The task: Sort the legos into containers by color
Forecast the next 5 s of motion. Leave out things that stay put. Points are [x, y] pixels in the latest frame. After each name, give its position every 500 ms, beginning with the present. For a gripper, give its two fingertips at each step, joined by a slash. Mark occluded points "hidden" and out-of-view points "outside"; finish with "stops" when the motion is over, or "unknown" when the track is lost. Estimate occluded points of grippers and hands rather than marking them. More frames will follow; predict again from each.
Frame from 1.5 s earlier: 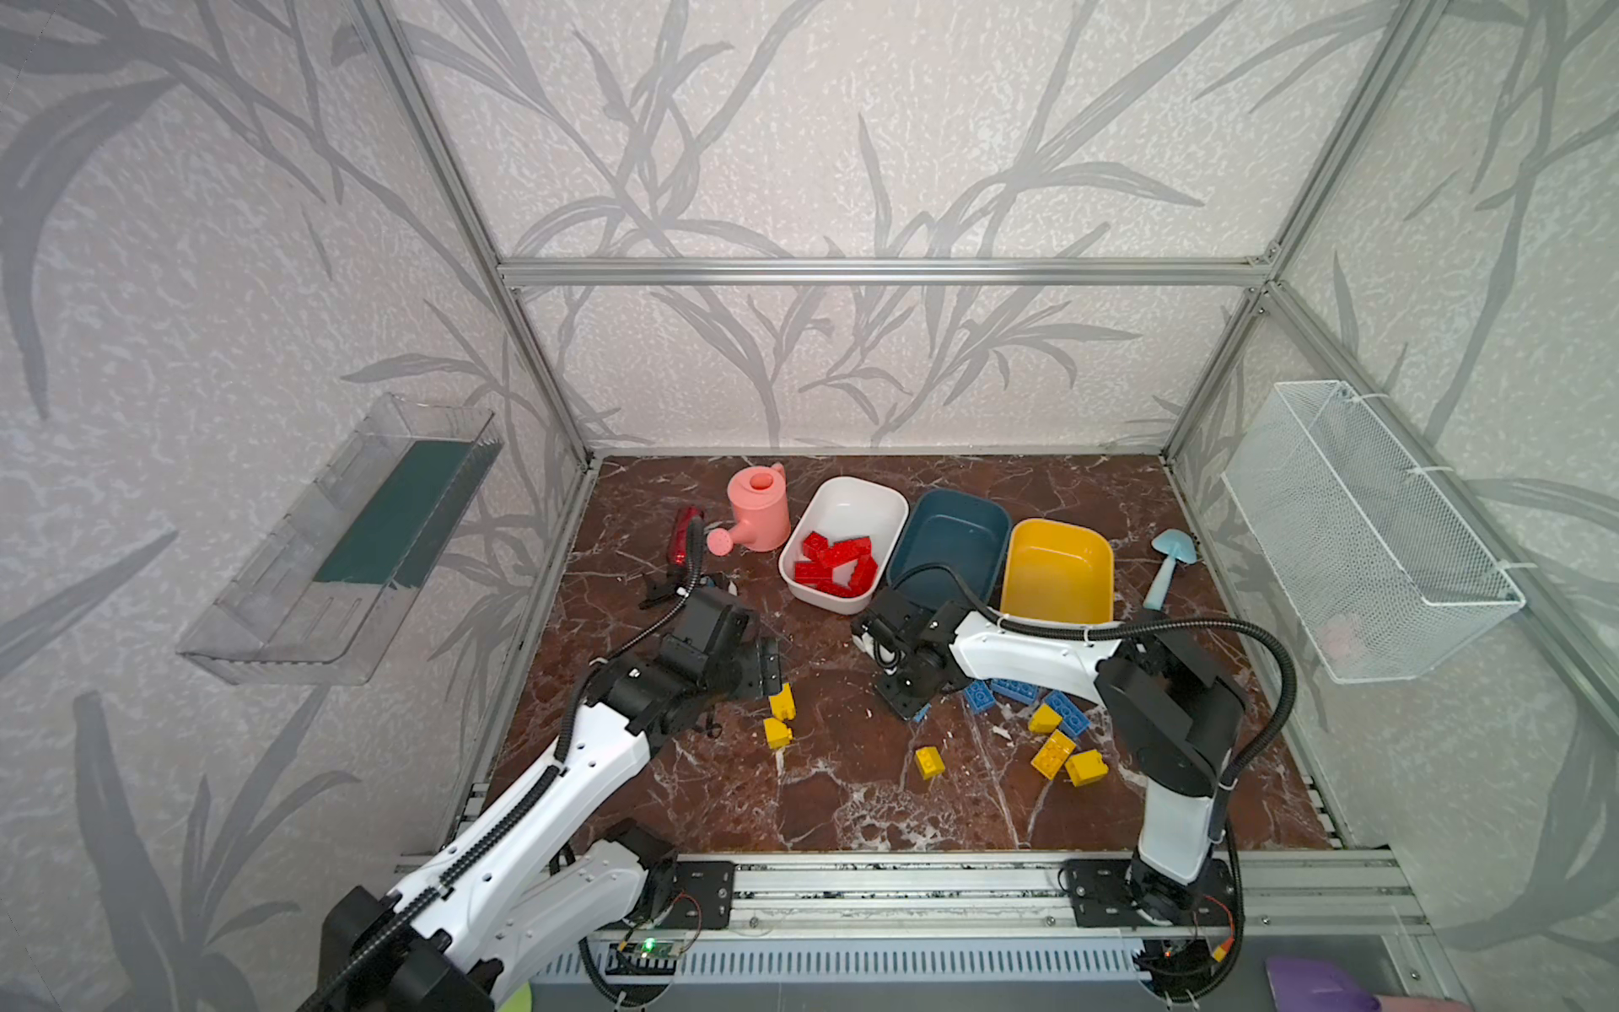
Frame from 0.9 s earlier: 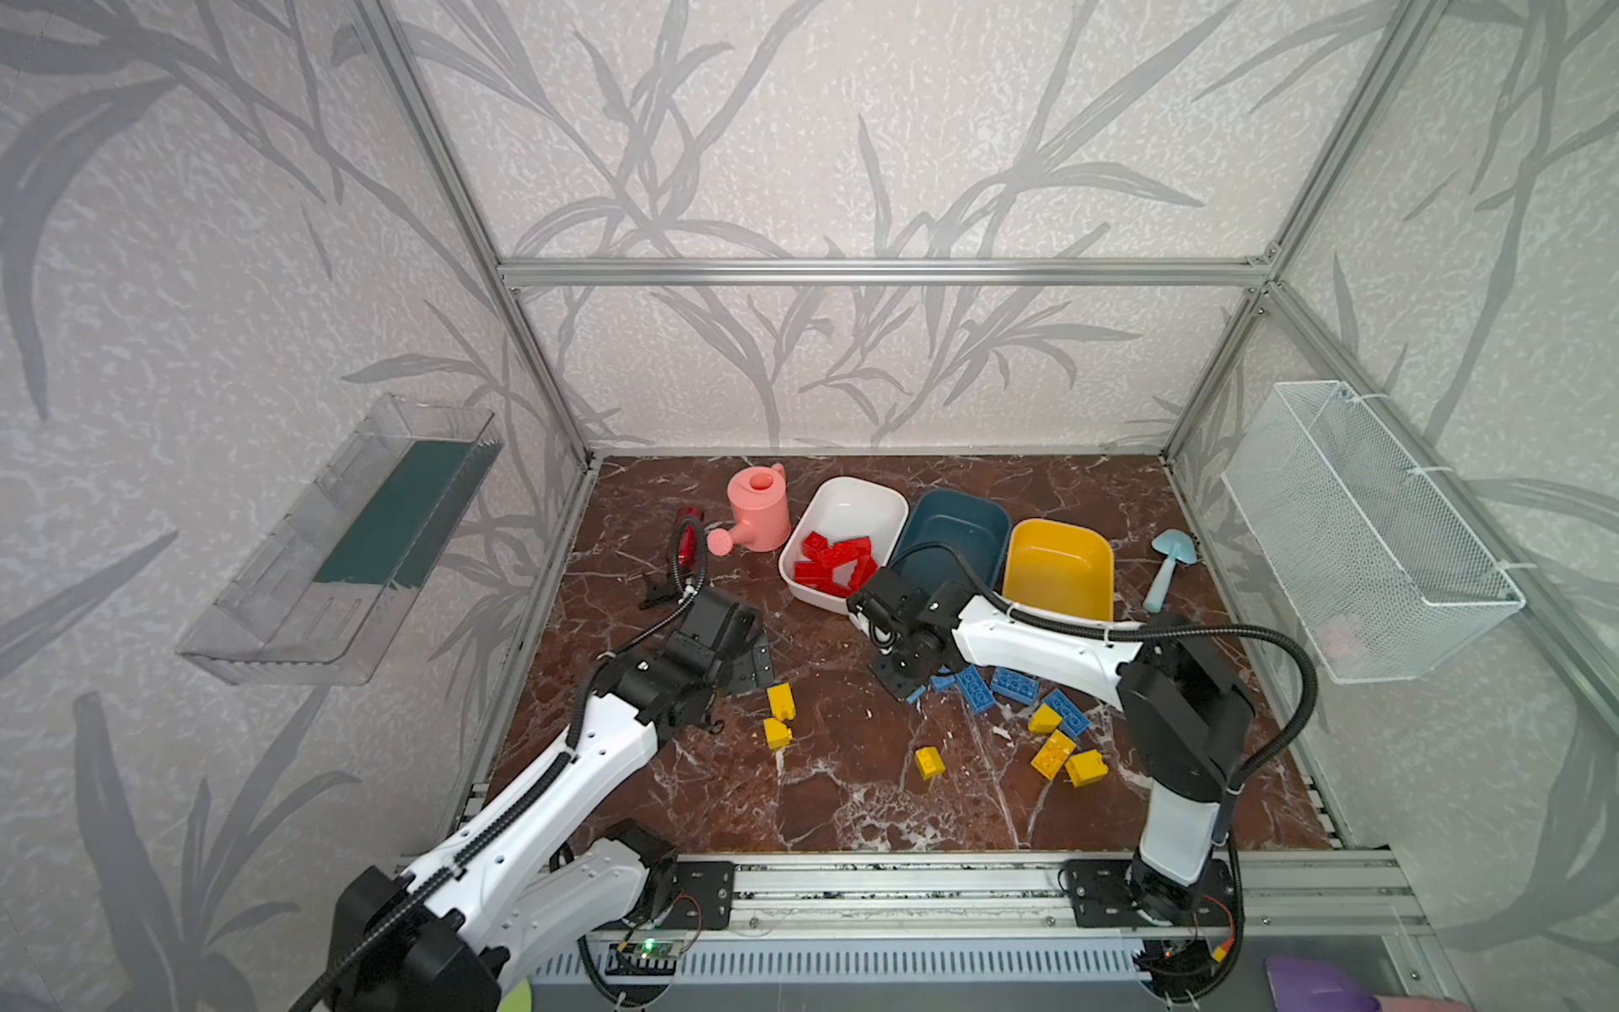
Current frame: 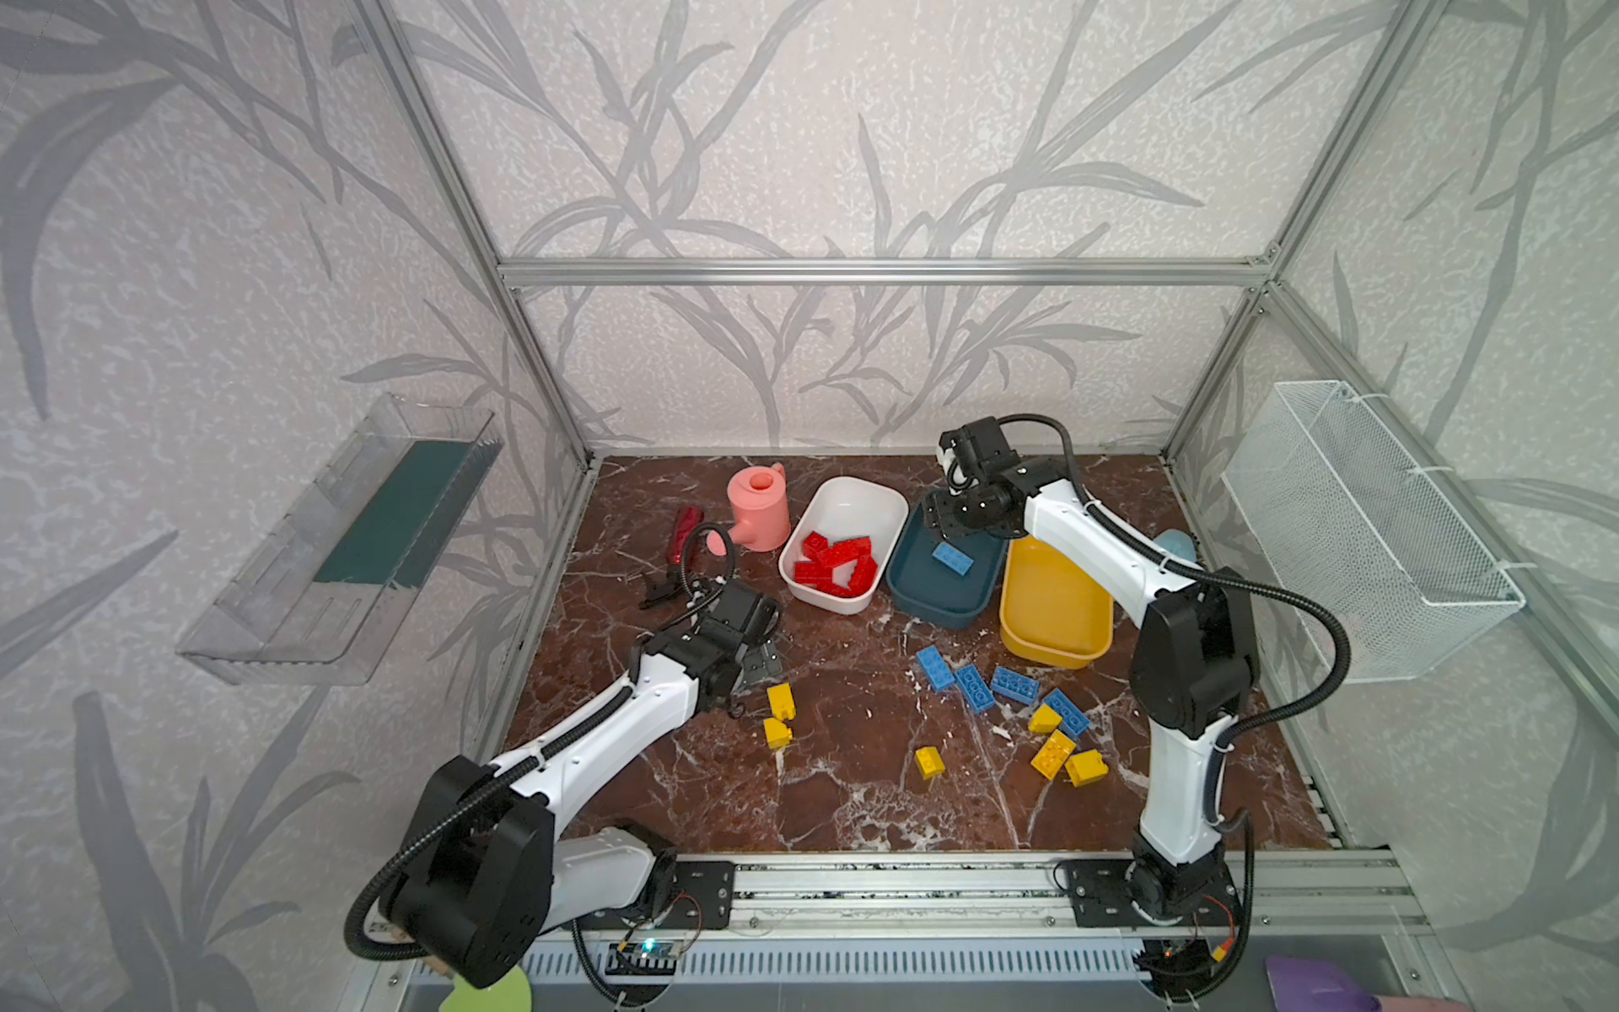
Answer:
robot's left gripper: [694, 675]/[756, 652] [715, 682]/[765, 656] [722, 684]/[741, 672] [725, 656]/[739, 649] [838, 567]/[855, 564] [932, 543]/[946, 543] [902, 555]/[956, 554] [819, 579]/[886, 575] [757, 632]/[824, 633] [764, 641]/[828, 647] [778, 666]/[839, 676]
robot's right gripper: [924, 522]/[968, 514] [933, 556]/[980, 551] [927, 556]/[975, 549] [942, 579]/[989, 570] [988, 635]/[1035, 626] [983, 673]/[1031, 660] [947, 700]/[996, 676] [905, 675]/[947, 652] [902, 684]/[938, 664] [910, 671]/[927, 661] [909, 563]/[928, 558]

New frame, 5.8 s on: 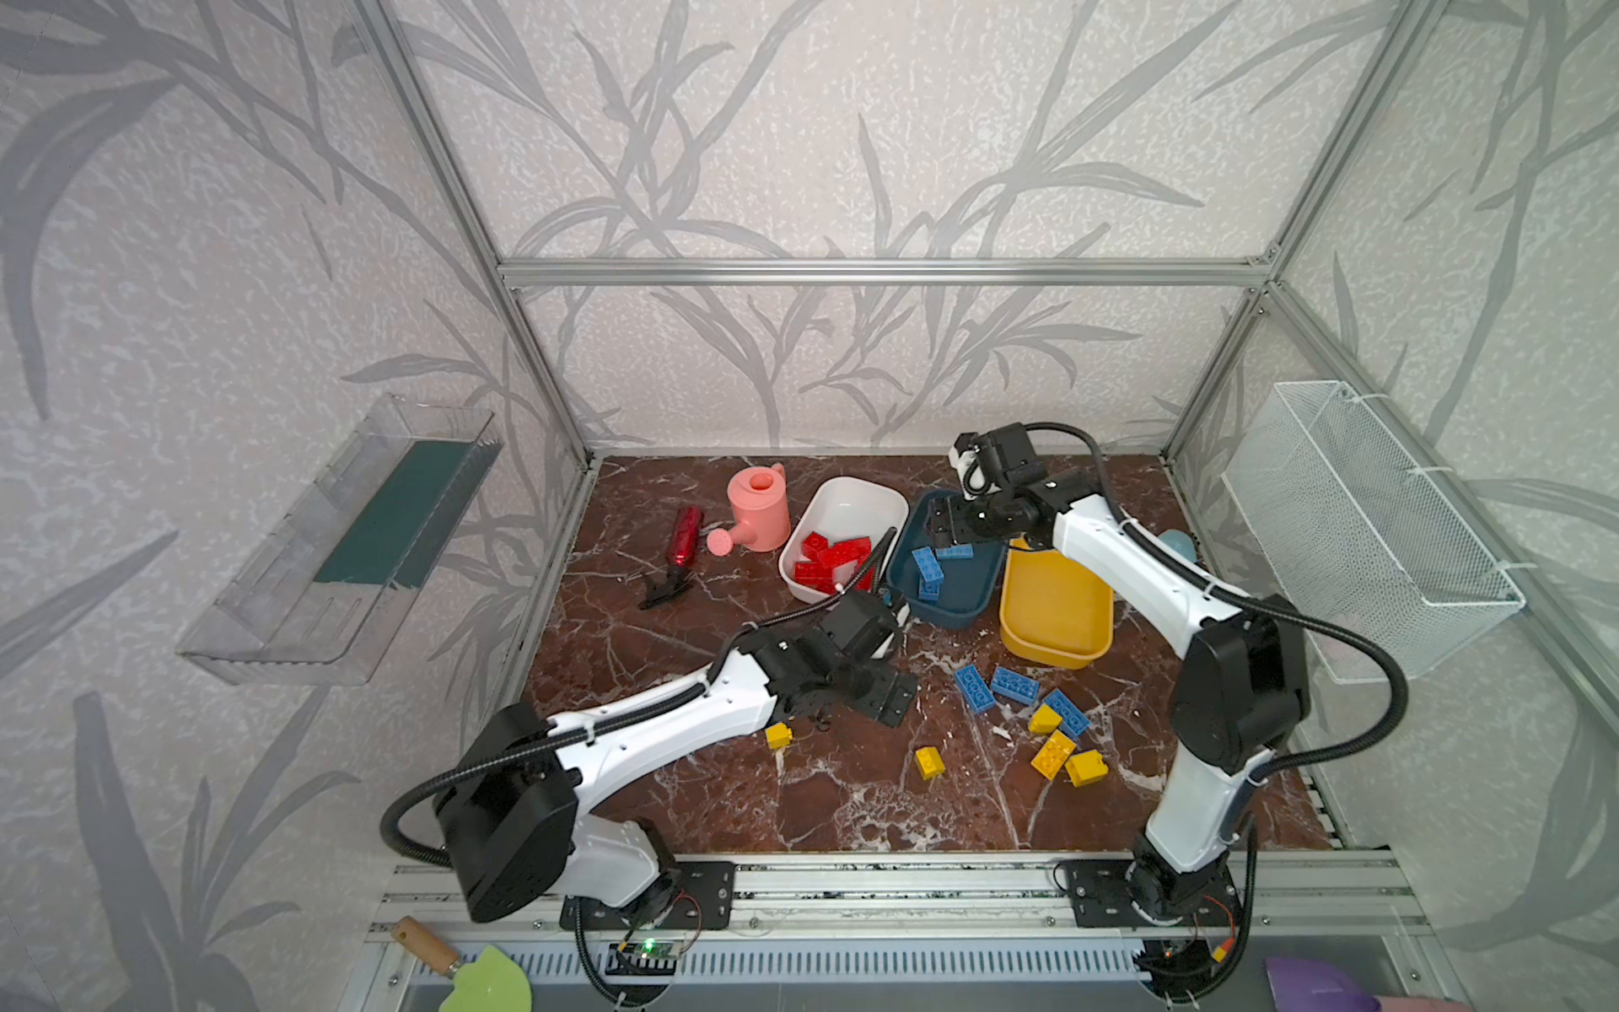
blue lego brick: [974, 688] [974, 688] [974, 688] hidden hidden hidden [926, 595] stops
robot's left gripper: [859, 664]/[914, 696] [923, 672]/[968, 714] [945, 672]/[982, 717] [963, 674]/[987, 703] [941, 630]/[973, 657] [914, 555]/[949, 569] [911, 554]/[960, 570] [873, 568]/[933, 581] [838, 606]/[901, 614] stops
robot's right gripper: [926, 526]/[974, 521] [1018, 528]/[1067, 543] [1026, 581]/[1070, 599] [1033, 589]/[1078, 606] [1036, 621]/[1084, 637] [1026, 664]/[1076, 682] [1016, 687]/[1072, 706] [1002, 675]/[1060, 694] [991, 677]/[1046, 694] [990, 661]/[1046, 677] [983, 672]/[1037, 685]

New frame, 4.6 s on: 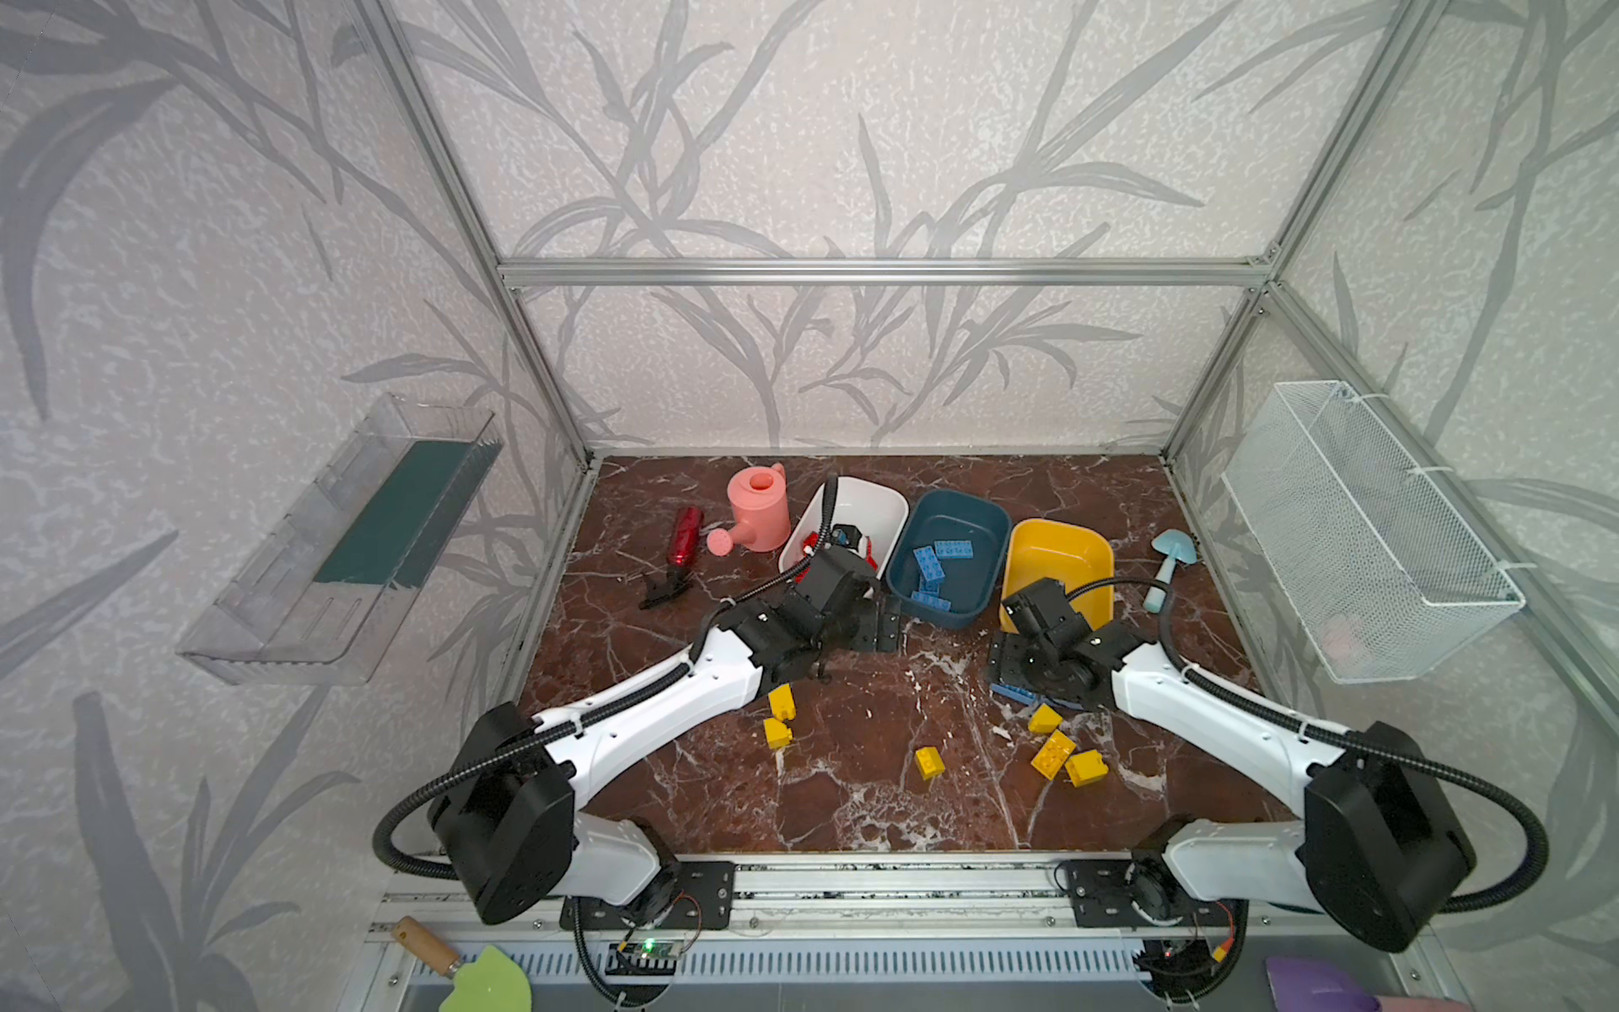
blue lego brick: [1014, 691] [1014, 691] hidden hidden hidden hidden hidden hidden hidden hidden [969, 564]
robot's left gripper: [836, 605]/[898, 612] [835, 604]/[898, 612] [835, 605]/[897, 613] [832, 608]/[894, 616] [807, 619]/[871, 627] [774, 627]/[842, 633] [766, 593]/[836, 607] [762, 601]/[829, 615] [776, 612]/[841, 625] [813, 657]/[877, 673] [813, 679]/[877, 693]
robot's right gripper: [991, 660]/[1045, 675] [982, 673]/[1036, 686] [980, 680]/[1038, 694] [974, 681]/[1028, 693] [976, 680]/[1018, 687] [955, 619]/[998, 622] [941, 555]/[981, 557] [923, 551]/[967, 553] [945, 561]/[1001, 564] [1021, 646]/[1086, 650] [1030, 676]/[1096, 687]

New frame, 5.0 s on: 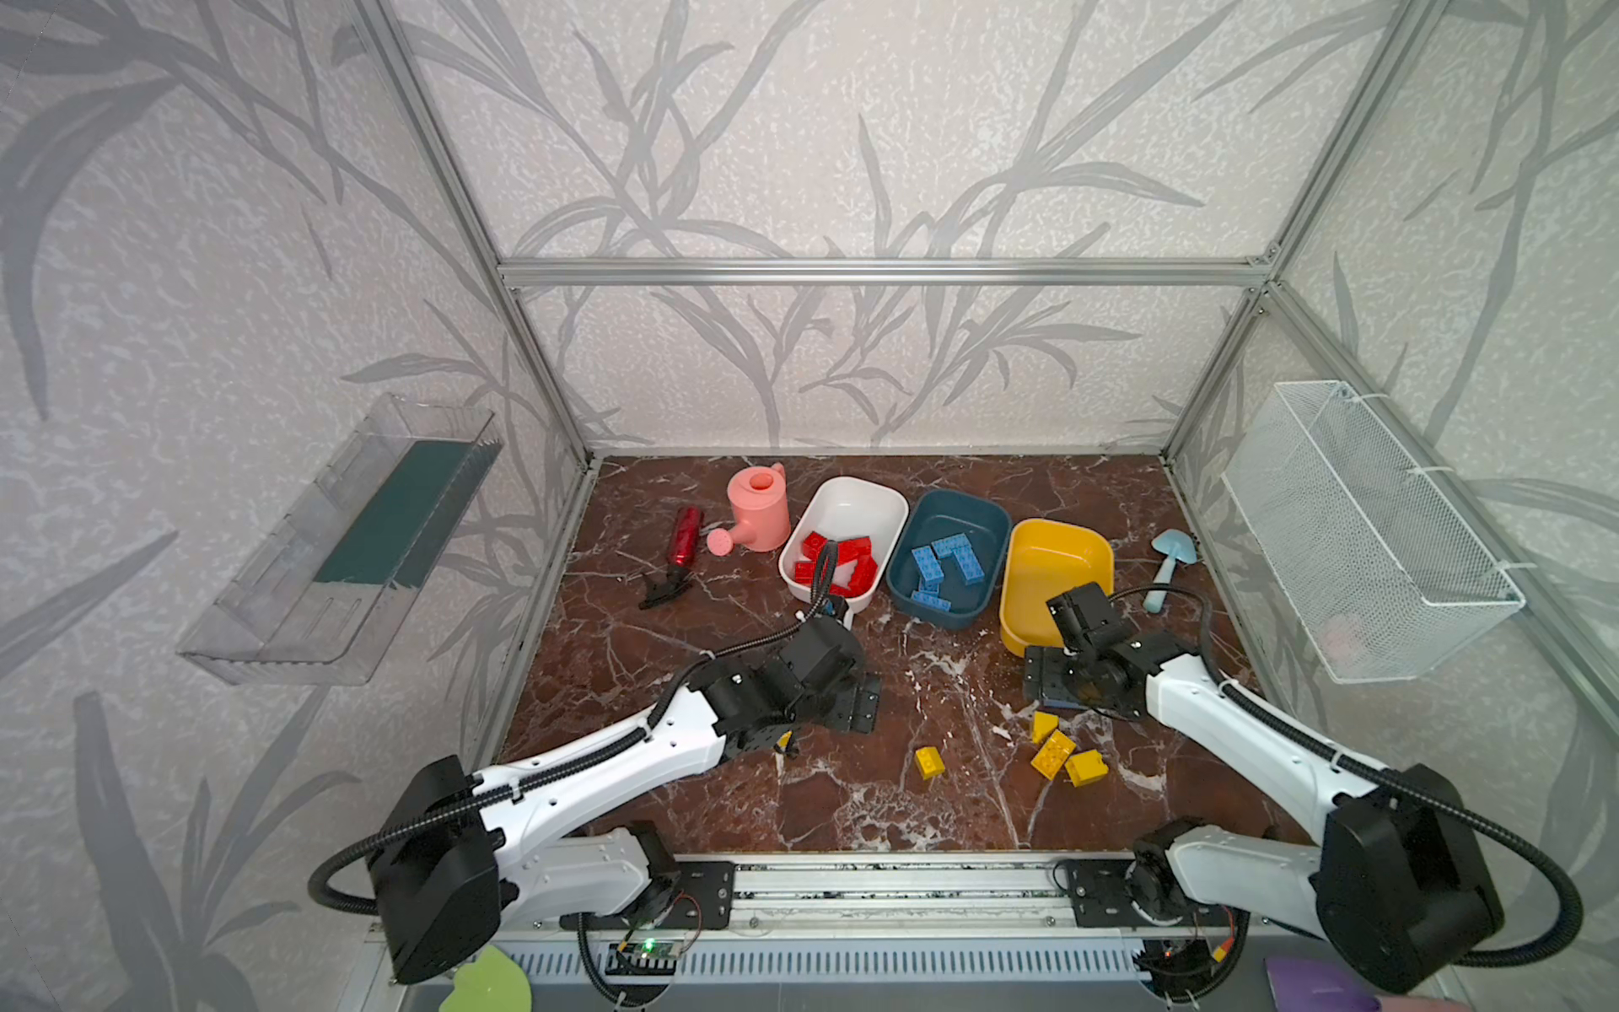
blue lego brick: [1068, 693] [1068, 693] [1065, 698] hidden hidden hidden [954, 569] stops
robot's left gripper: [813, 679]/[877, 693] [806, 680]/[871, 694] [802, 676]/[867, 689] [794, 668]/[860, 680] [790, 637]/[859, 648] [802, 629]/[866, 641] [843, 653]/[900, 680] [878, 700]/[916, 739] [905, 738]/[933, 785] [926, 748]/[946, 784] [925, 764]/[935, 781]
robot's right gripper: [1030, 676]/[1096, 687] [1032, 679]/[1095, 692] [1035, 684]/[1077, 694] [1015, 678]/[1059, 682] [963, 581]/[1005, 583] [926, 556]/[963, 558] [922, 550]/[970, 555] [981, 579]/[1030, 587] [1029, 575]/[1078, 587] [1044, 571]/[1093, 585] [1044, 578]/[1093, 592]

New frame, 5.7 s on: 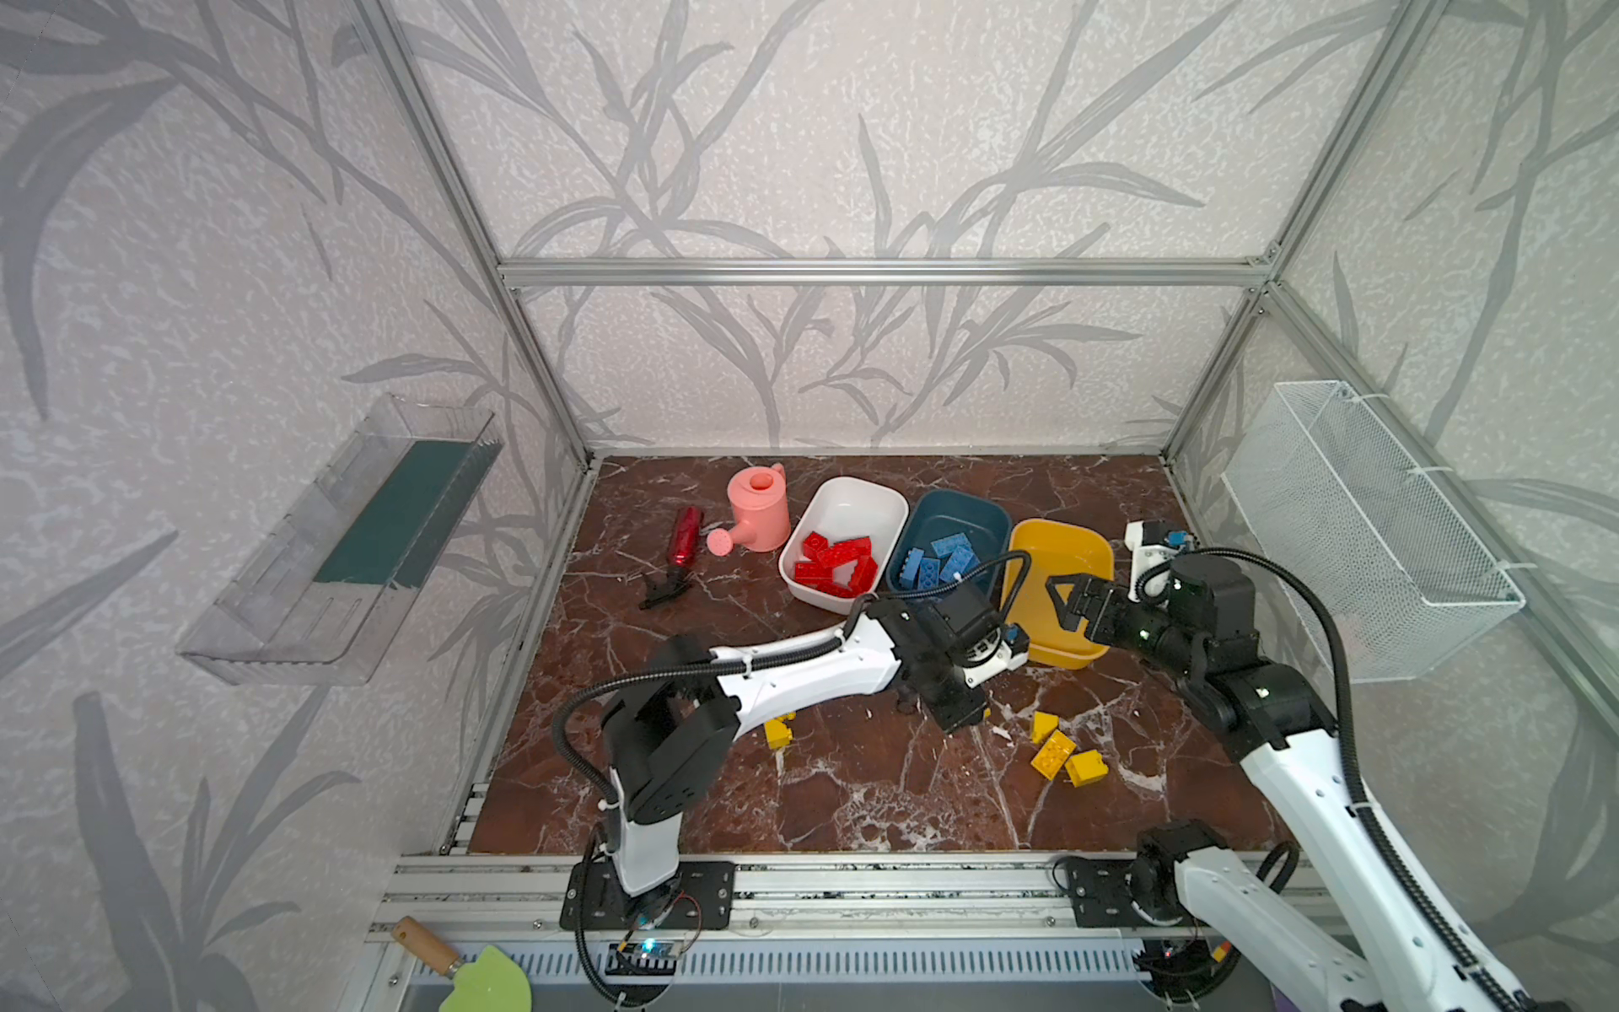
small yellow lego brick: [1042, 726] [1042, 726] [1042, 726] [1042, 726] [1042, 726] [1042, 726] [1041, 728] [1035, 728] [1030, 721] hidden [1027, 595]
robot's left gripper: [967, 705]/[978, 721] [1023, 612]/[1035, 623] [1031, 598]/[1057, 618] [988, 592]/[1024, 614] [883, 636]/[927, 659] [833, 655]/[885, 676] [833, 657]/[884, 677] [831, 658]/[883, 677] [829, 660]/[881, 679] [830, 665]/[882, 684] [836, 678]/[887, 700]
robot's right gripper: [1049, 581]/[1099, 594] [1059, 597]/[1110, 609] [1058, 614]/[1110, 625] [1047, 649]/[1102, 655] [1018, 704]/[1076, 706] [1020, 710]/[1080, 715] [1017, 716]/[1066, 720] [1014, 719]/[1043, 721] [1013, 674]/[1038, 677] [1047, 589]/[1069, 596] [1027, 560]/[1058, 573]

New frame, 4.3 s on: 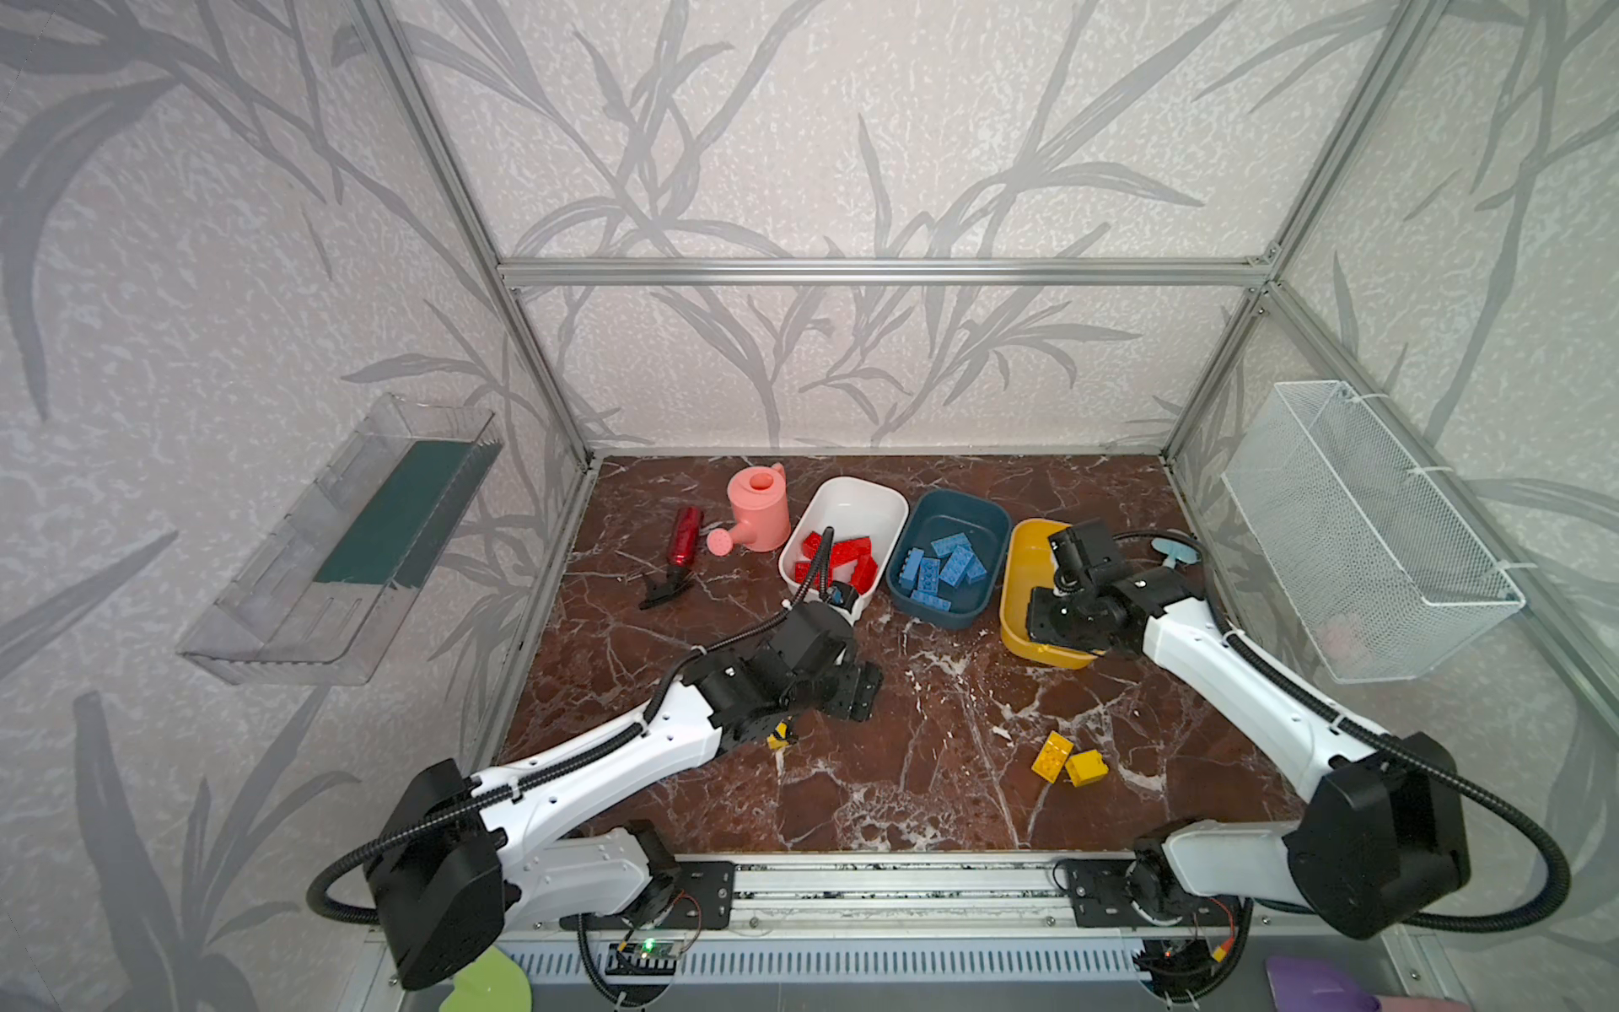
robot's left gripper: [828, 662]/[880, 680] [831, 671]/[883, 691] [873, 690]/[922, 717] [970, 705]/[1017, 744] [1011, 736]/[1056, 777] [1029, 749]/[1055, 773] [1036, 748]/[1052, 763] [981, 662]/[998, 673] [1011, 589]/[1028, 598] [1035, 588]/[1052, 597] [997, 580]/[1052, 605]
robot's right gripper: [1029, 623]/[1052, 628] [1037, 568]/[1060, 577] [1024, 552]/[1068, 571] [1084, 491]/[1132, 521] [1115, 445]/[1163, 480] [1112, 456]/[1159, 490] [1112, 464]/[1159, 498] [1112, 528]/[1157, 565] [1112, 535]/[1156, 573] [1112, 535]/[1156, 573] [1090, 605]/[1139, 636]

